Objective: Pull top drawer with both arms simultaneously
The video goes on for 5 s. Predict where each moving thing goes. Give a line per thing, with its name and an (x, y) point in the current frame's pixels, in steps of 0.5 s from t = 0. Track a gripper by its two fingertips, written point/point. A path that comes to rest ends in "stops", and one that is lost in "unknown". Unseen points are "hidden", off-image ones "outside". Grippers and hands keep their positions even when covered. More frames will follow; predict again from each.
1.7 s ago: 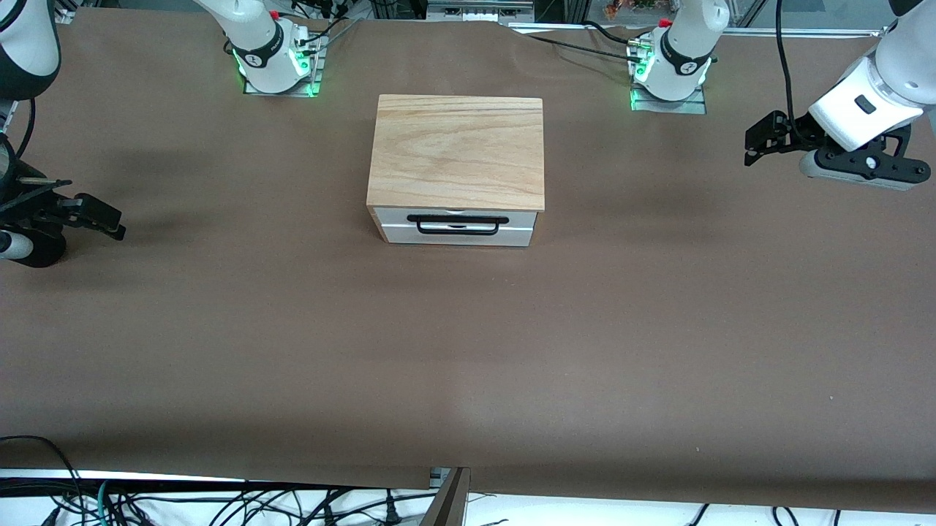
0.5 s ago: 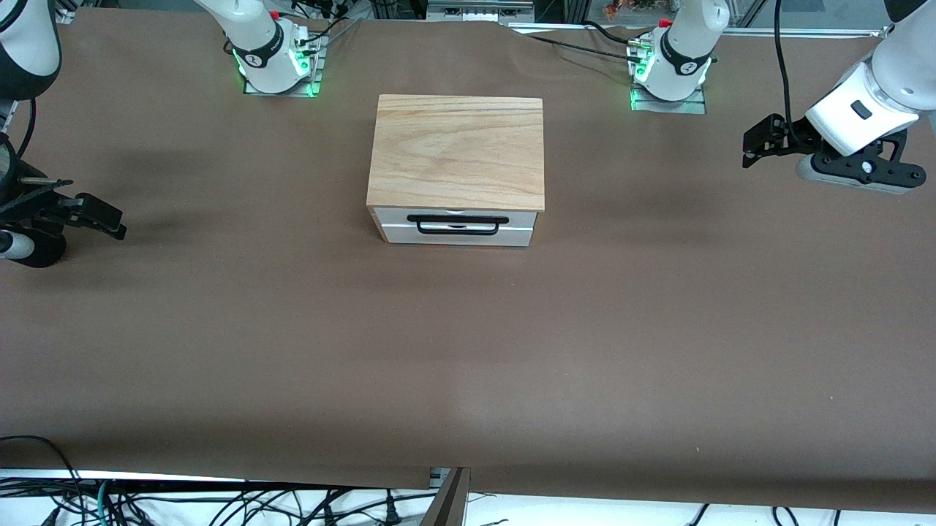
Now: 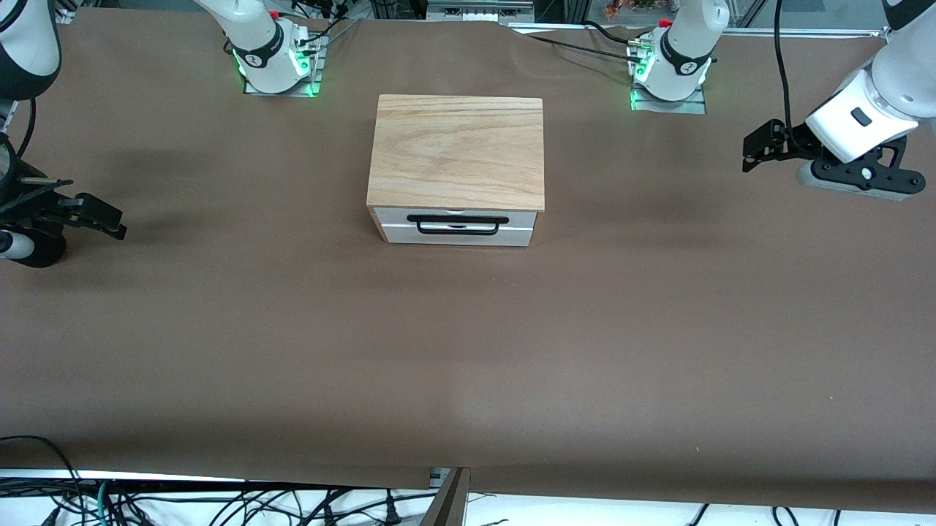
robot's left gripper: (747, 167)/(804, 176) (747, 175)/(805, 185) (733, 175)/(788, 186) (656, 194)/(695, 206) (587, 220)/(616, 230) (504, 234)/(521, 250) (496, 245)/(502, 258) (494, 233)/(495, 237) stops
robot's right gripper: (64, 233)/(121, 235) (63, 233)/(120, 235) (62, 232)/(119, 235) (91, 241)/(145, 242) (208, 262)/(241, 261) (284, 274)/(295, 271) (351, 259)/(354, 248) (388, 248)/(388, 233) (398, 247)/(395, 229) (419, 242)/(415, 223) (426, 237)/(422, 220)

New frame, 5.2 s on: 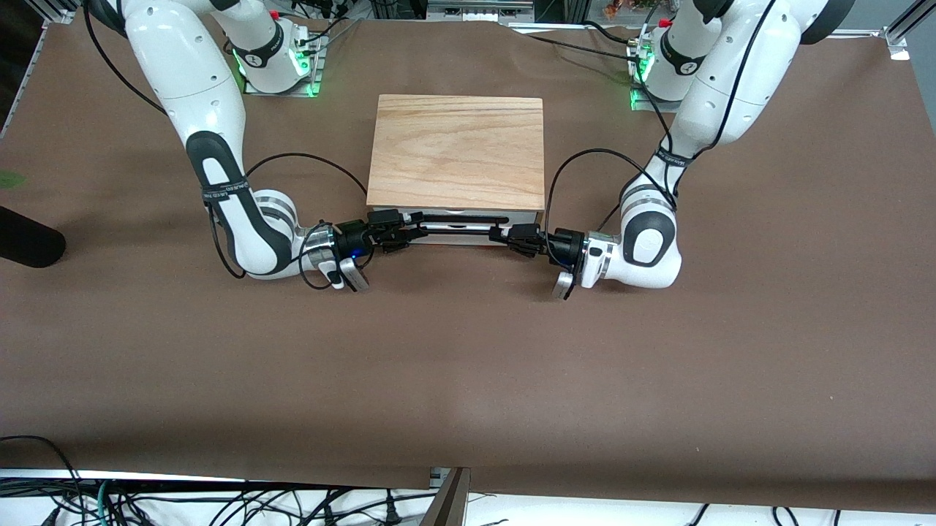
wooden drawer with white front and black handle: (455, 172) (455, 172) (455, 172) (455, 172) (455, 173) (455, 175) (455, 183) (454, 204) (453, 222) (453, 238) (453, 245)
robot's left gripper: (490, 232)/(490, 235) (489, 232)/(490, 235) (489, 232)/(490, 235) (489, 232)/(490, 235) (489, 232)/(490, 235) (489, 232)/(490, 235) (488, 242)/(488, 245) (488, 267)/(488, 269) (489, 284)/(490, 286) (489, 293)/(489, 296) (494, 285)/(493, 301)
robot's right gripper: (429, 228)/(425, 214) (427, 224)/(424, 215) (426, 226)/(422, 217) (425, 234)/(422, 224) (427, 230)/(425, 226) (427, 230)/(425, 227) (425, 239)/(424, 235) (423, 264)/(422, 261) (423, 283)/(423, 280) (422, 302)/(421, 299) (405, 331)/(402, 324)

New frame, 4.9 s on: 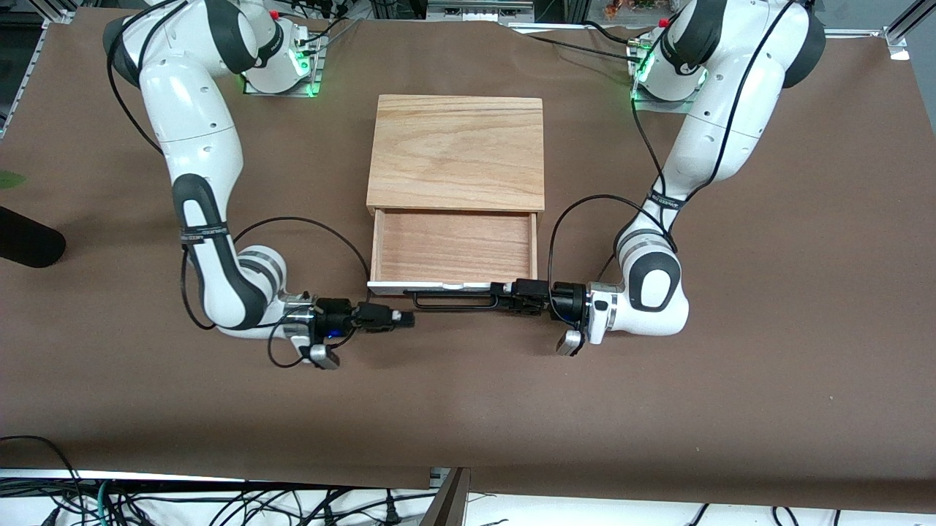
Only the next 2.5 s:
robot's left gripper: (490, 287)/(490, 299) (507, 286)/(508, 307) (530, 281)/(545, 304) (588, 275)/(623, 299) (674, 245)/(724, 272) (751, 202)/(810, 222)
robot's right gripper: (415, 322)/(414, 317) (367, 342)/(369, 333) (300, 339)/(320, 329) (240, 319)/(274, 316) (158, 300)/(205, 296) (31, 238)/(89, 239)

